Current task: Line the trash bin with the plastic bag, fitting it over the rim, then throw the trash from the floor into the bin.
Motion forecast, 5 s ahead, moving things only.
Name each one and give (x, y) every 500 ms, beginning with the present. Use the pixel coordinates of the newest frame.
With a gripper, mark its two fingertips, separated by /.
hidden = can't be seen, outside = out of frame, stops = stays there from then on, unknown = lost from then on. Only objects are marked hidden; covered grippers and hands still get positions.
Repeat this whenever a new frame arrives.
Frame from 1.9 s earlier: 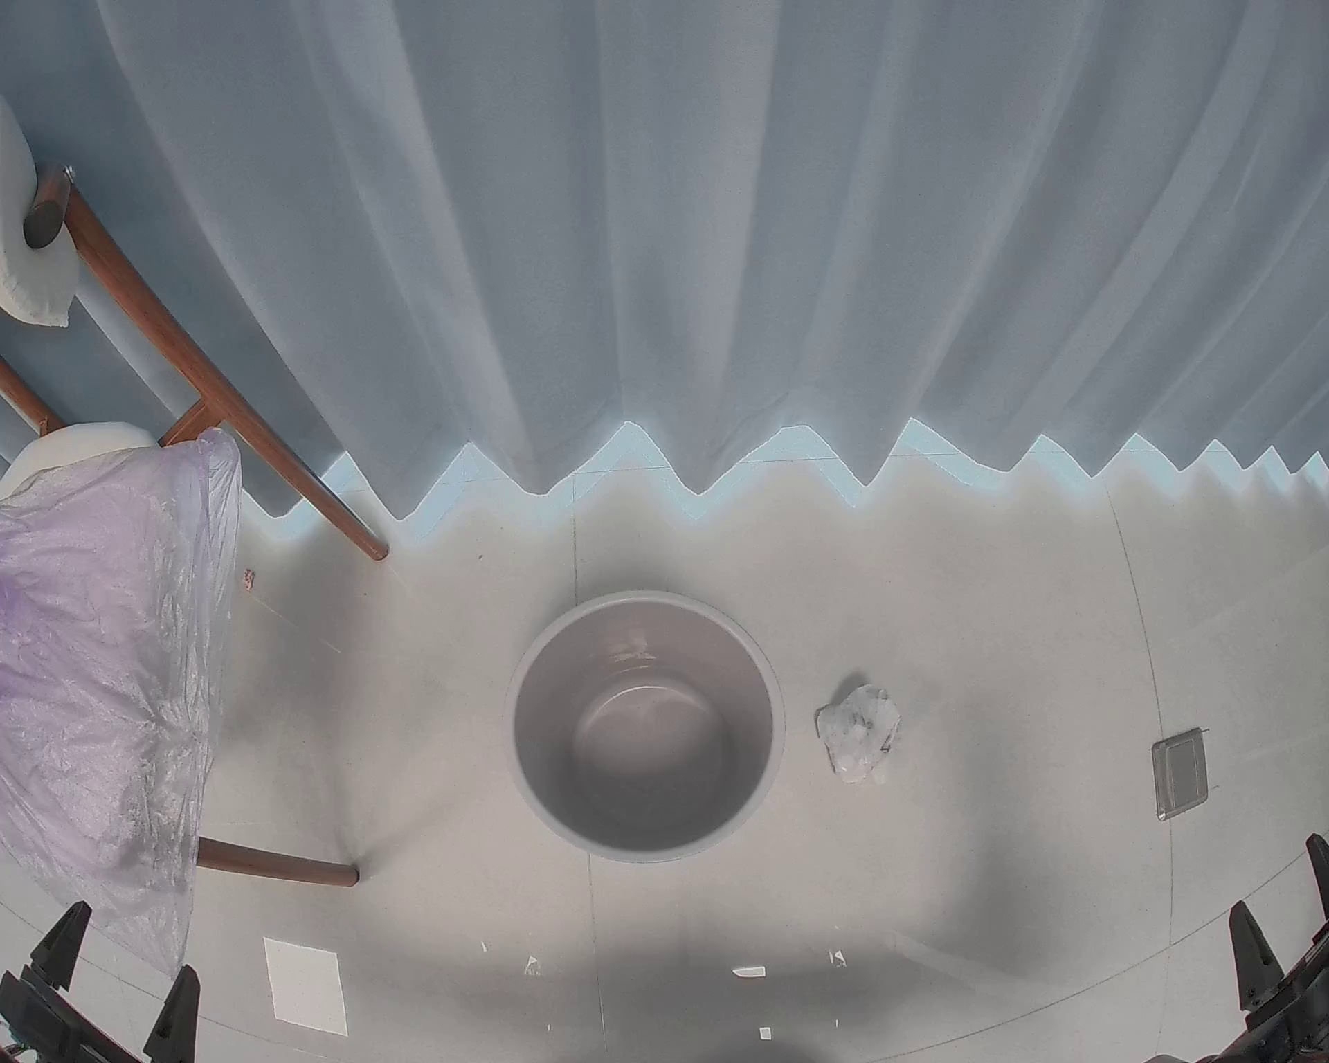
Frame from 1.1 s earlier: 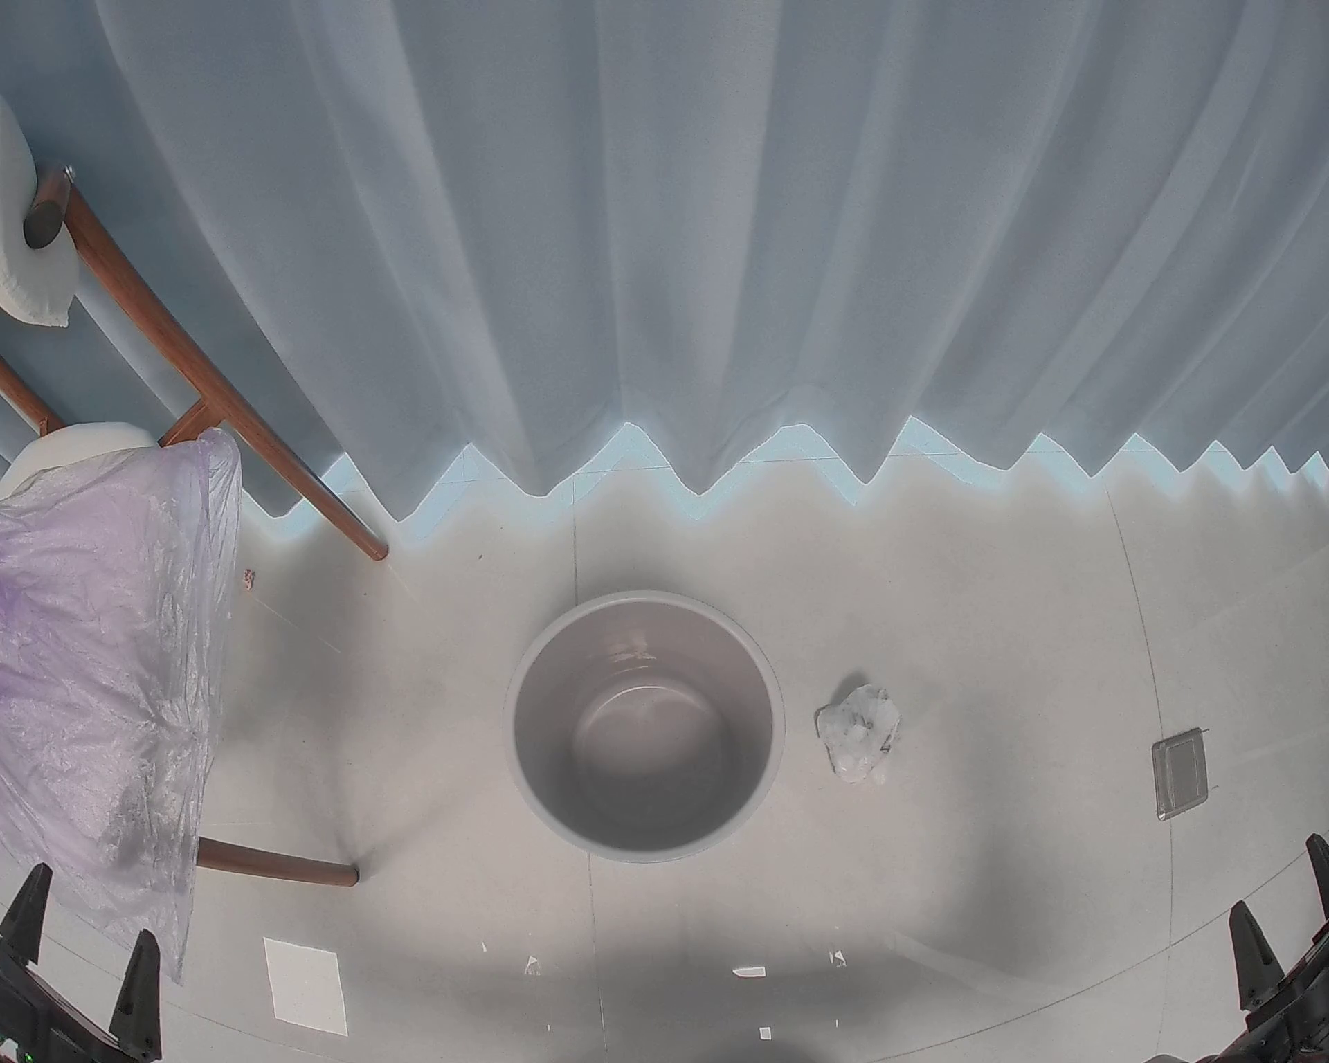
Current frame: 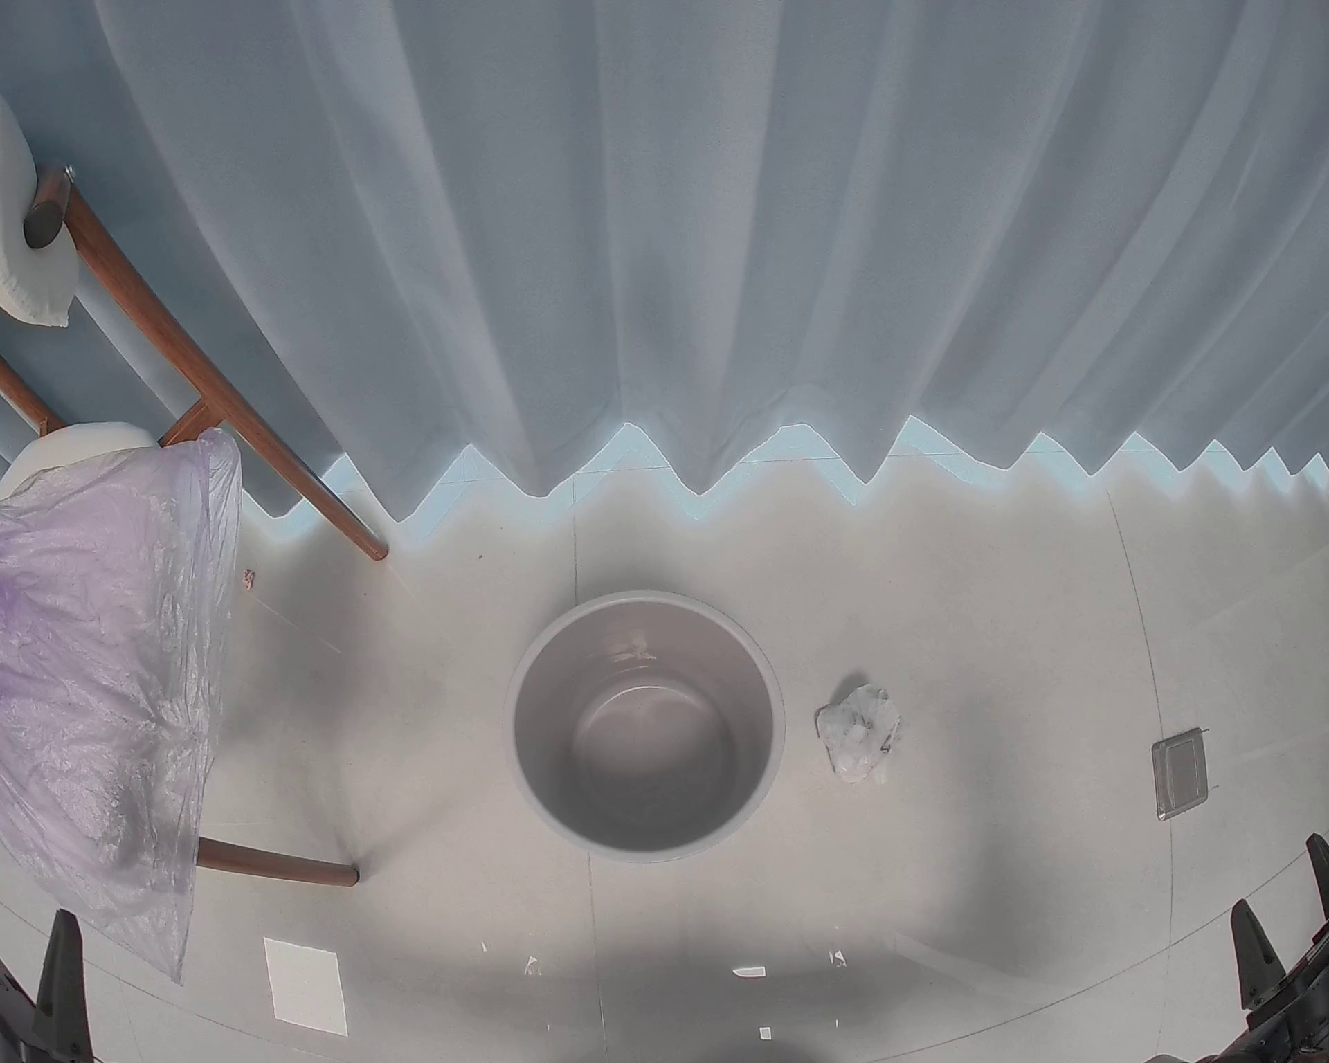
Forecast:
purple plastic bag: (108, 675) (108, 675) (108, 675) (108, 675) (108, 675) (108, 675) (108, 675) (110, 675) (112, 675) (120, 671) (170, 654)
robot's left gripper: outside/(63, 913) outside/(90, 888) (30, 729)/(141, 821) (65, 754)/(175, 833) (98, 680)/(203, 767) (150, 649)/(249, 737) (159, 642)/(252, 733) (167, 638)/(238, 706) (187, 670)/(192, 675) (170, 640)/(175, 643) (144, 555)/(147, 555)

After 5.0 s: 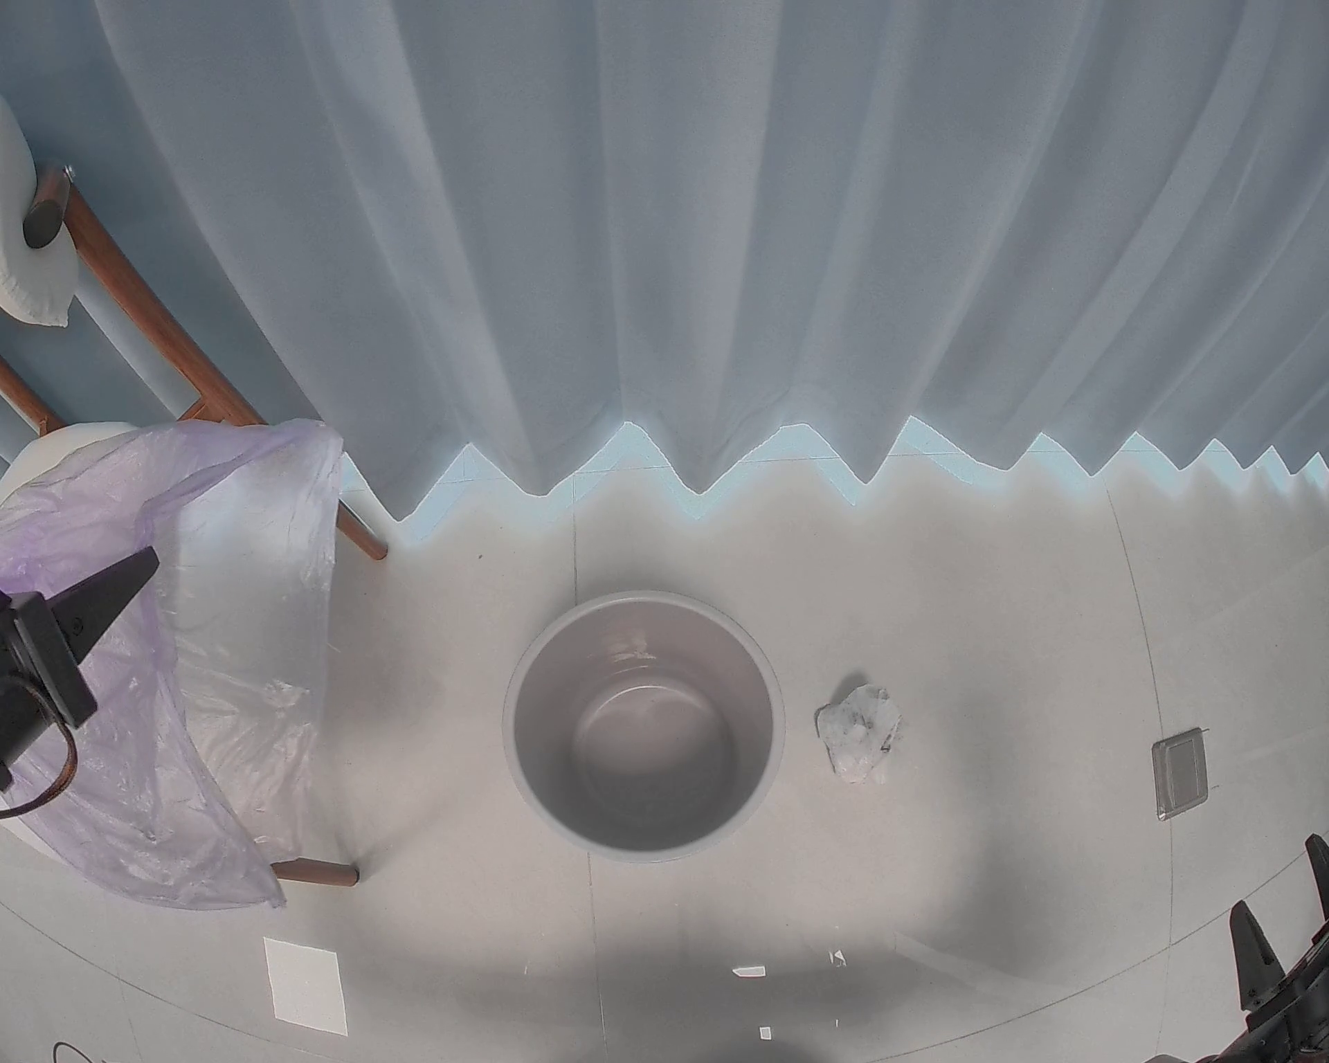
purple plastic bag: (170, 654) (251, 674) (330, 702) (431, 774) (639, 797) (680, 796) (673, 792) (660, 797) (640, 777) (660, 795) (660, 777)
robot's left gripper: (144, 555)/(147, 555) (99, 407)/(95, 405) (75, 436)/(64, 437) (51, 579)/(29, 584) (361, 534)/(347, 536) (438, 426)/(436, 425) (398, 503)/(398, 503) (393, 566)/(393, 566) (412, 506)/(413, 505) (450, 530)/(452, 529) (497, 485)/(500, 484)

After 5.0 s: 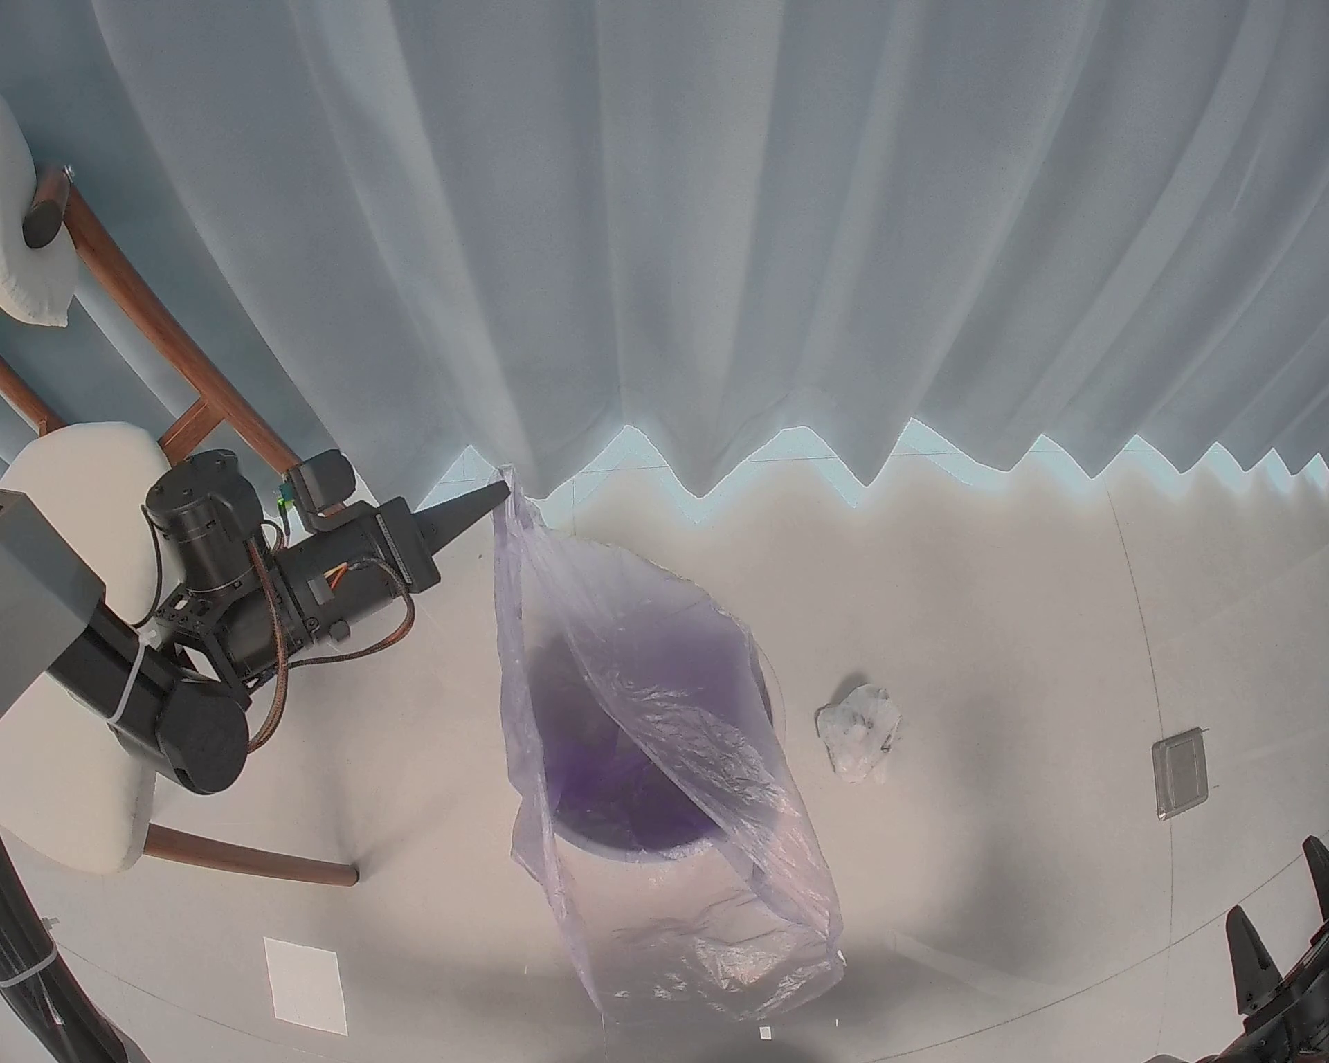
purple plastic bag: (660, 777) (631, 765) (629, 765) (647, 773) (658, 783) (664, 792) stops
robot's left gripper: (497, 485)/(500, 484) (439, 480)/(444, 479) (482, 495)/(486, 494) (471, 489)/(475, 488) (464, 507)/(468, 507) (461, 532)/(465, 532) stops
robot's right gripper: (1231, 917)/(1301, 850) (1231, 918)/(1300, 851) (1243, 905)/(1308, 843) (1238, 858)/(1256, 812) (1107, 945)/(1143, 843) (1029, 1017)/(1066, 893) (945, 979)/(992, 849) (860, 965)/(919, 831) (841, 965)/(907, 830) (803, 959)/(869, 827) (768, 881)/(846, 762)

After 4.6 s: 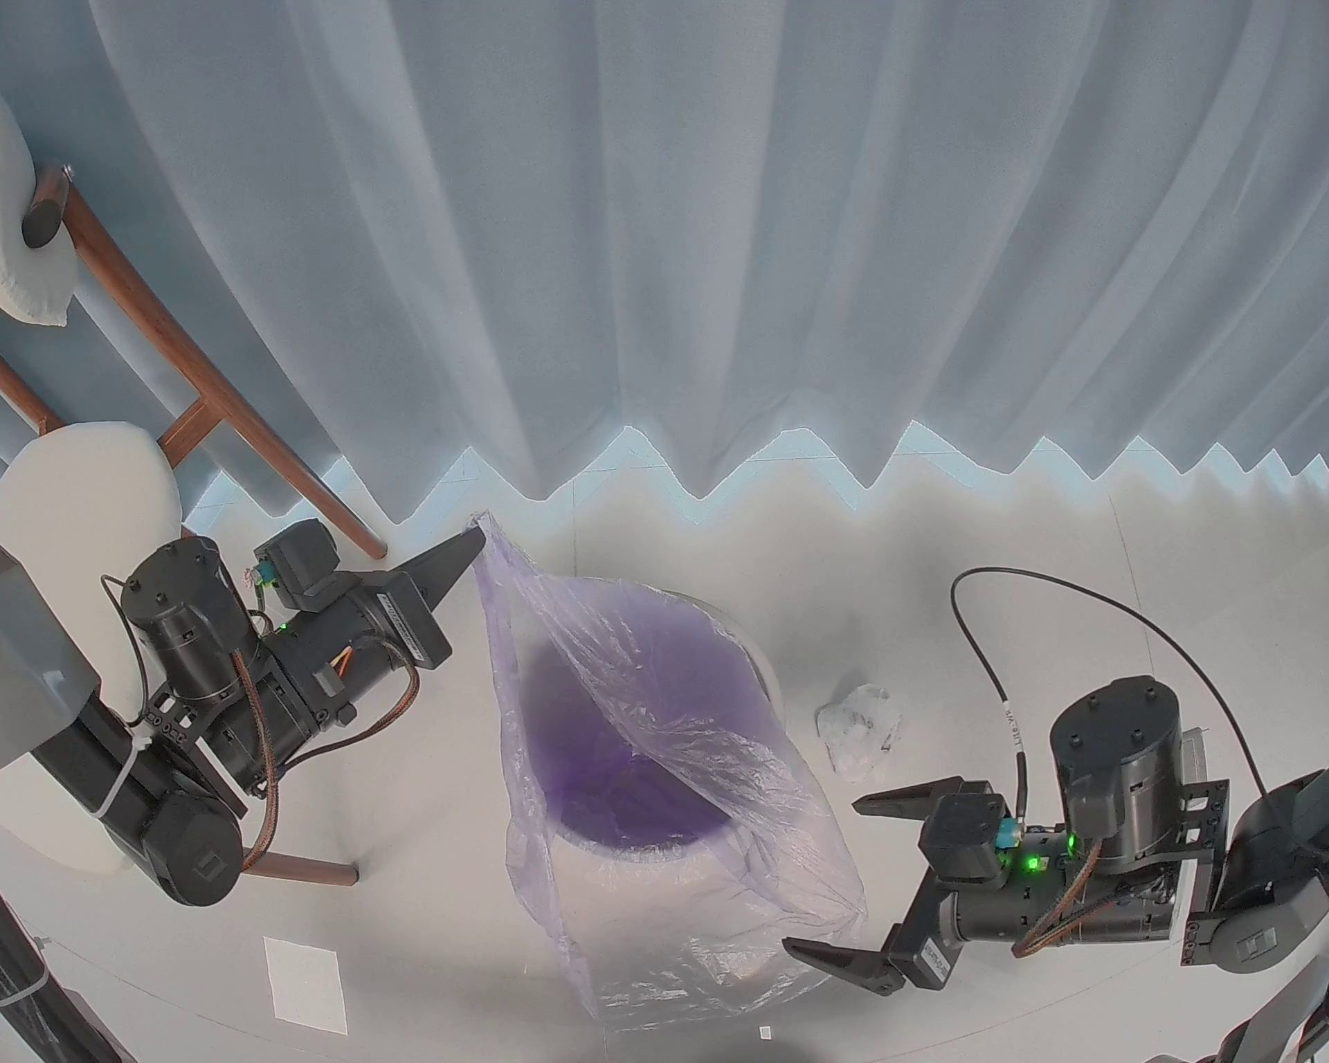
purple plastic bag: (669, 797) (669, 796) (669, 794) (668, 793) (662, 789) (649, 772) (646, 768) (658, 744) (670, 720) (679, 697) (681, 693)
robot's left gripper: (472, 532)/(476, 532) (469, 537)/(473, 537) (469, 542)/(473, 542) (470, 539)/(474, 538) (466, 531)/(470, 531) (460, 550)/(464, 550) (442, 560)/(446, 559) (434, 613)/(438, 612) (476, 575)/(480, 574) (477, 545)/(550, 531) (466, 666)/(551, 657)
robot's right gripper: (792, 950)/(860, 819) (766, 868)/(846, 751) (771, 777)/(859, 681) (749, 868)/(832, 753) (757, 844)/(850, 739) (771, 726)/(815, 691) (713, 729)/(719, 725) (669, 731)/(676, 728) (720, 644)/(726, 642) (762, 562)/(767, 561) (763, 572)/(768, 571)

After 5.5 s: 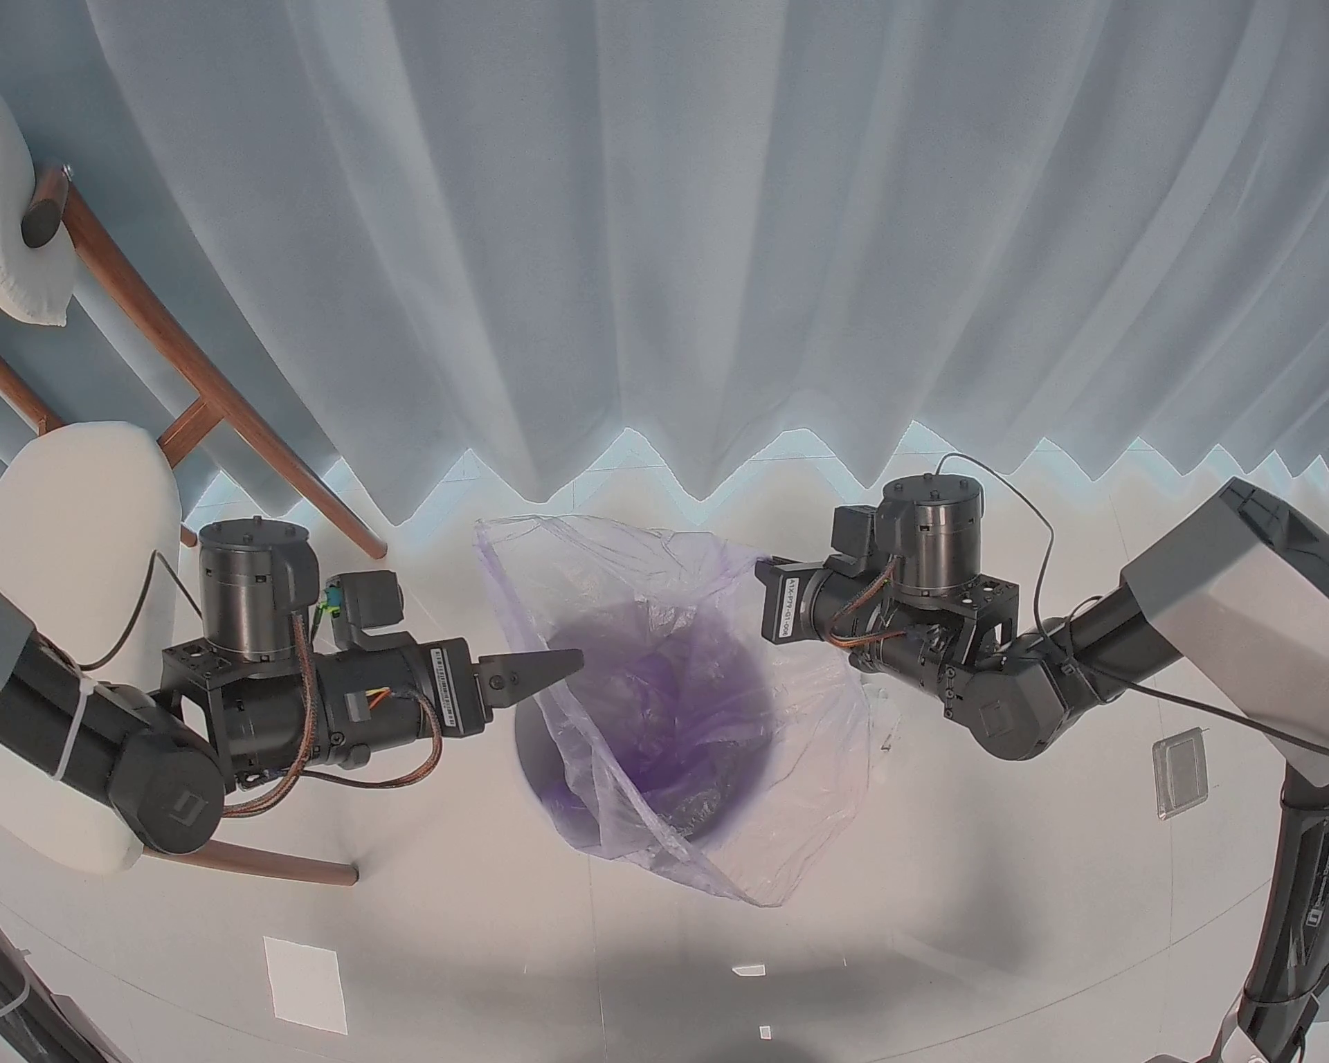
purple plastic bag: (681, 693) (675, 689) (669, 631) (661, 635) (657, 643) (669, 670) (672, 655) (677, 656) (675, 662) stops
robot's left gripper: (490, 663)/(576, 654) (524, 699)/(528, 699) (503, 609)/(507, 607) (520, 590)/(523, 587) (493, 647)/(496, 644) (482, 691)/(485, 689) (495, 657)/(498, 655) (514, 669)/(518, 668) (516, 680)/(520, 680) stops
robot's right gripper: (759, 574)/(765, 574) (762, 564)/(767, 564) (772, 517)/(777, 517) (772, 506)/(777, 506) (775, 546)/(779, 547) (791, 543)/(820, 545) (796, 505)/(868, 527) (886, 555)/(952, 600) (872, 679)/(938, 741) (801, 679)/(870, 754) (795, 730)/(814, 749)

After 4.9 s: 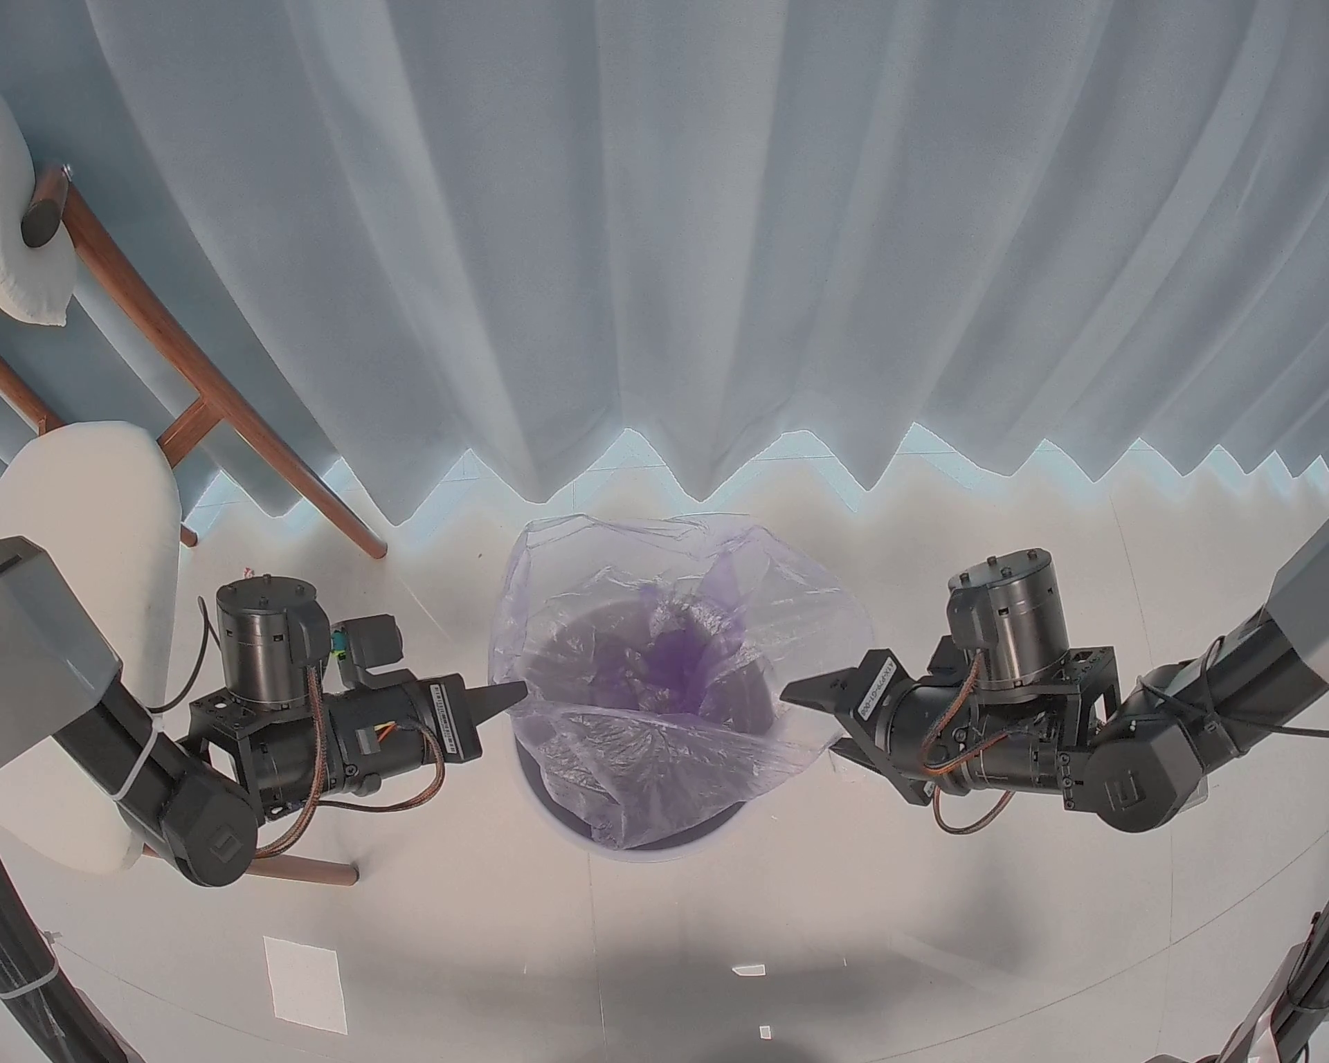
purple plastic bag: (673, 667) (662, 691) (658, 729) (655, 740) (652, 712) stops
robot's left gripper: (518, 685)/(522, 685) (501, 742)/(506, 743) (461, 802)/(465, 804) (458, 822)/(462, 824) (452, 781)/(456, 782) (458, 775)/(463, 776) (425, 793)/(505, 818) (475, 676)/(565, 729) (546, 614)/(628, 695) (561, 630)/(613, 677) (561, 593)/(566, 595)
robot's right gripper: (786, 703)/(833, 754) (786, 799)/(791, 802) (763, 878)/(768, 878) (771, 905)/(777, 905) (790, 850)/(795, 850) (770, 821)/(804, 829) (765, 839)/(848, 853) (799, 826)/(880, 833) (809, 810)/(889, 821) stops

